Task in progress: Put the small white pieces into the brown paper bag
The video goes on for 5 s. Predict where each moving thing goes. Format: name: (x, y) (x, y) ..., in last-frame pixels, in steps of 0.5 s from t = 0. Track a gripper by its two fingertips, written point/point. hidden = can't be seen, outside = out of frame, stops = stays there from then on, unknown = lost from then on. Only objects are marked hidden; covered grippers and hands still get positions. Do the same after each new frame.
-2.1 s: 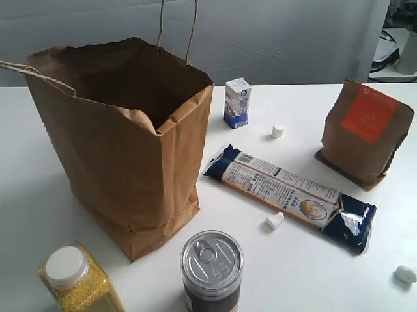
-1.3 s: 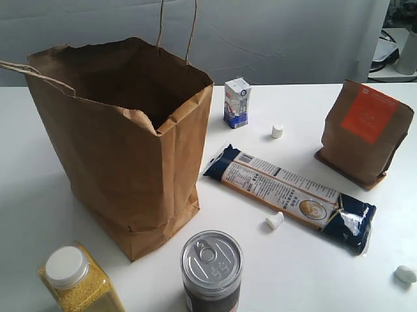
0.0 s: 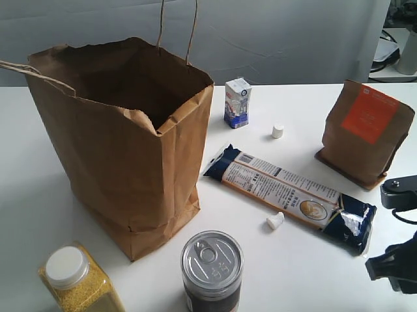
robot's right gripper: (394, 285)/outside (394, 280)/outside (404, 261)/(410, 261) (300, 163)/(304, 162) (182, 58)/(187, 58) (130, 62)/(147, 59) (130, 66)/(161, 59) (264, 144)/(264, 144) (270, 225)/(301, 218) (263, 227)/(293, 220) (264, 223)/(281, 218)

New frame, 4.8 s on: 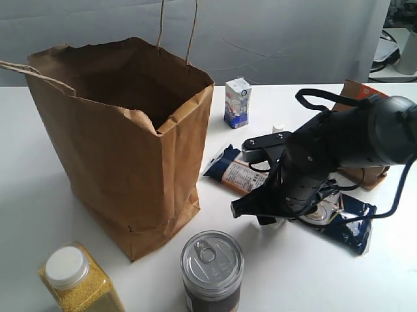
robot's right gripper: (258, 221)/(285, 214) (273, 220)/(277, 219) (245, 170)/(249, 169) (182, 45)/(187, 44) (137, 72)/(157, 68) (126, 81)/(168, 71) (143, 62)/(158, 58) (258, 122)/(258, 122) (272, 122)/(295, 119) (268, 118)/(288, 115) (270, 134)/(284, 132)

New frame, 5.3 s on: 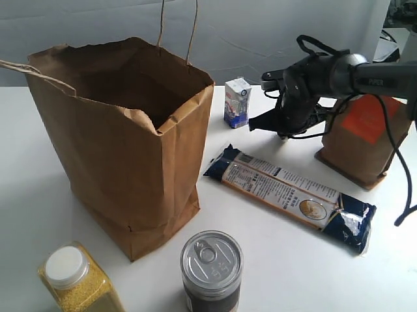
white marshmallow piece: (283, 135) (261, 82) (203, 57) hidden hidden hidden hidden hidden hidden hidden hidden
brown pouch with orange label: (365, 136) (367, 146) stops
robot's right gripper: (280, 135)/(283, 135) (263, 79)/(266, 79) (186, 37)/(190, 37) (127, 43)/(148, 43) (121, 68)/(154, 66) (188, 45)/(188, 45) outside outside outside outside outside

